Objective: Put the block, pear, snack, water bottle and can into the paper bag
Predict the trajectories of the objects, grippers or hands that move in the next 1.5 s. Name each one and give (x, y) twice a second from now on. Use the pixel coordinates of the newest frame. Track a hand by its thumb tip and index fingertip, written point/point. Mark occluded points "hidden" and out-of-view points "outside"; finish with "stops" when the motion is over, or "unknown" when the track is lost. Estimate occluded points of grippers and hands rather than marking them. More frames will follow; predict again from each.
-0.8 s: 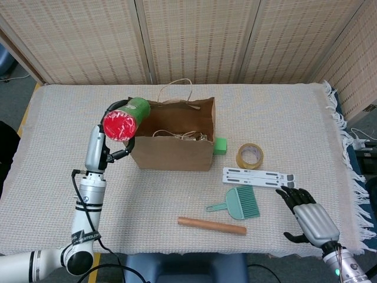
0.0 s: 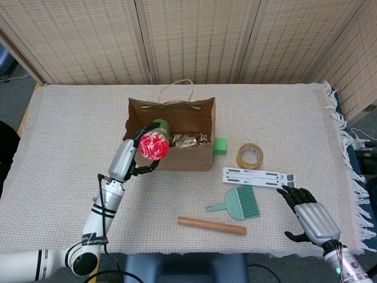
green can with red lid: (155, 140) (207, 131) (198, 128) (203, 128)
left robot hand: (158, 160)/(160, 124) (156, 156)/(152, 120) (90, 164)/(85, 131) (42, 202)/(40, 171)

